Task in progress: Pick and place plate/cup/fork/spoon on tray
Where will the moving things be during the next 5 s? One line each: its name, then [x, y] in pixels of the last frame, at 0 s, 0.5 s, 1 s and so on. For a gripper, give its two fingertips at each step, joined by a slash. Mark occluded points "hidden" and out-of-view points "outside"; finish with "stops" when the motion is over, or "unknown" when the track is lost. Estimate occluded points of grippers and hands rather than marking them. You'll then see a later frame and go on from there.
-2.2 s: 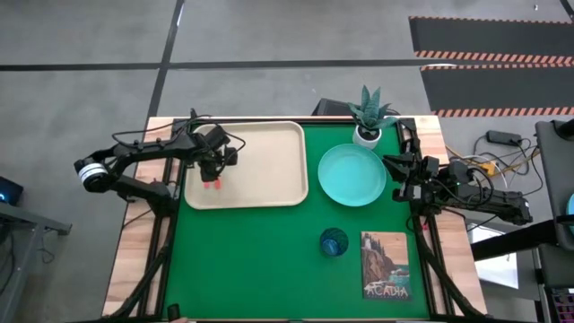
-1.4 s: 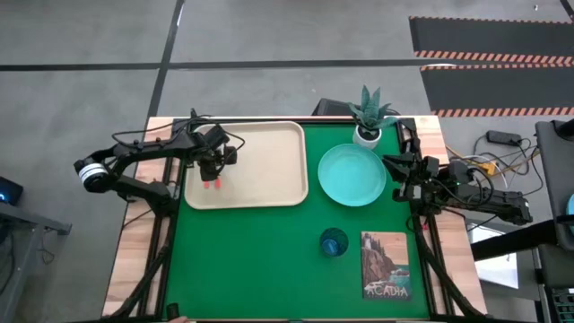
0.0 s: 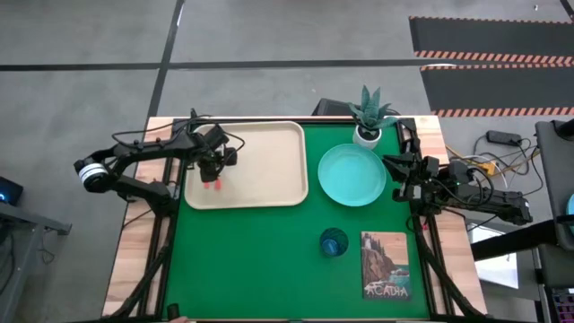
left gripper: [216, 169]/[220, 169] [217, 168]/[220, 168] [217, 167]/[221, 167] [217, 167]/[221, 167] [217, 166]/[221, 166] [216, 166]/[223, 166] [216, 165]/[225, 164] [231, 170]/[238, 170] [257, 178]/[260, 181] [275, 181]/[275, 186] [265, 164]/[266, 168]
right gripper: [382, 155]/[381, 159] [382, 155]/[381, 159] [382, 155]/[381, 159] [382, 155]/[381, 159] [382, 155]/[381, 159] [382, 155]/[381, 159] [383, 155]/[382, 158] [383, 154]/[382, 158] [380, 154]/[379, 157] [373, 154]/[372, 158] [346, 158]/[345, 162]

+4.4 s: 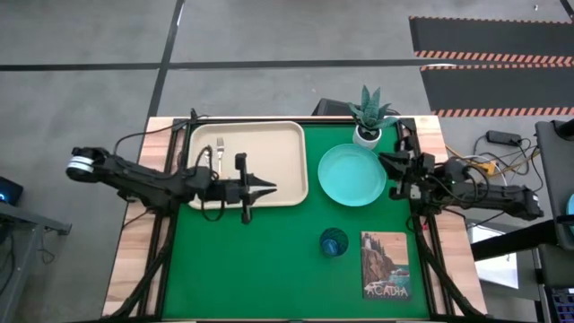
turquoise plate: [352, 175] [352, 175] [352, 175] [352, 175] [352, 175] [352, 175] [352, 175] [351, 175] [346, 172] [339, 168] [312, 158]
left gripper: [277, 185]/[277, 189] [267, 167]/[268, 172] [258, 154]/[260, 159] [251, 147]/[254, 151] stops
right gripper: [378, 153]/[378, 157] [351, 157]/[350, 161] [335, 161]/[332, 166] [337, 165]/[329, 174] [338, 174]/[327, 186] [338, 181]/[325, 193] [335, 185]/[326, 194] [331, 189]/[328, 192] [327, 188]/[325, 191] [322, 186]/[320, 189] [307, 181]/[306, 185]

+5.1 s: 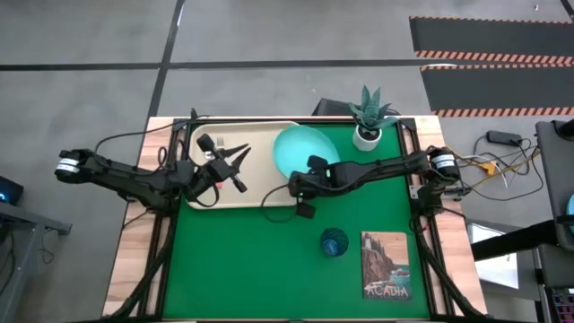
turquoise plate: [306, 155] [289, 153] [275, 157] [265, 161] stops
left gripper: [248, 144]/[251, 147] [241, 137]/[244, 141] [238, 135]/[241, 138] [233, 134]/[236, 137] [232, 134]/[234, 137] [232, 134]/[235, 137] stops
right gripper: [304, 180]/[303, 184] [296, 178]/[295, 181] [284, 182]/[284, 186] [276, 186]/[277, 190] [276, 188]/[277, 192] [280, 191]/[281, 195] [279, 188]/[281, 196] [279, 183]/[283, 198] [287, 179]/[290, 195] [303, 181]/[305, 198] [317, 192]/[317, 207]

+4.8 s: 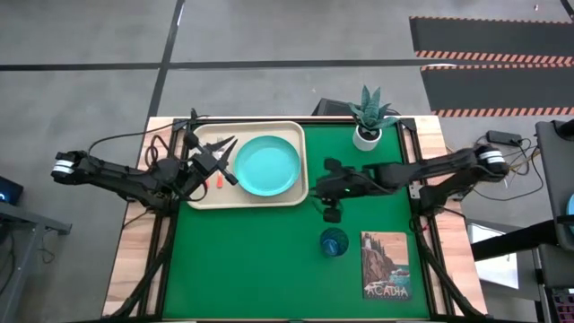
translucent blue cup: [334, 242] [334, 242] [334, 242] [334, 242] [333, 242] [330, 240] [323, 235] stops
left gripper: [235, 135]/[239, 139] [236, 136]/[239, 140] [236, 136]/[239, 140] [236, 136]/[239, 140] [236, 136]/[239, 140] [242, 143]/[245, 146] [269, 169]/[271, 174] [282, 180]/[283, 184] [290, 198]/[291, 203] [310, 218]/[311, 224] [313, 231]/[313, 242]
right gripper: [314, 186]/[314, 203] [322, 201]/[322, 212] [331, 217]/[331, 231] [336, 225]/[338, 238] [338, 229]/[340, 237] [336, 229]/[337, 232] [328, 224]/[329, 227] [324, 221]/[325, 225] [328, 217]/[330, 226] [336, 209]/[338, 222] [341, 201]/[344, 214]

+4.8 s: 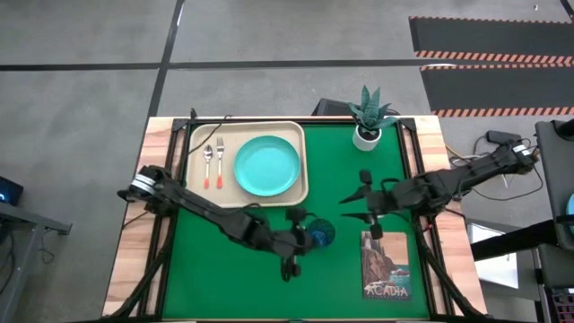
translucent blue cup: [320, 232] [320, 232] [320, 232] [313, 235] [314, 228] [269, 167] [238, 130] stops
left gripper: [314, 232]/[315, 241] [312, 230]/[311, 242] [311, 231]/[309, 241] [304, 235]/[303, 239] [304, 228]/[304, 232] [260, 168]/[261, 171] [229, 133]/[231, 135] stops

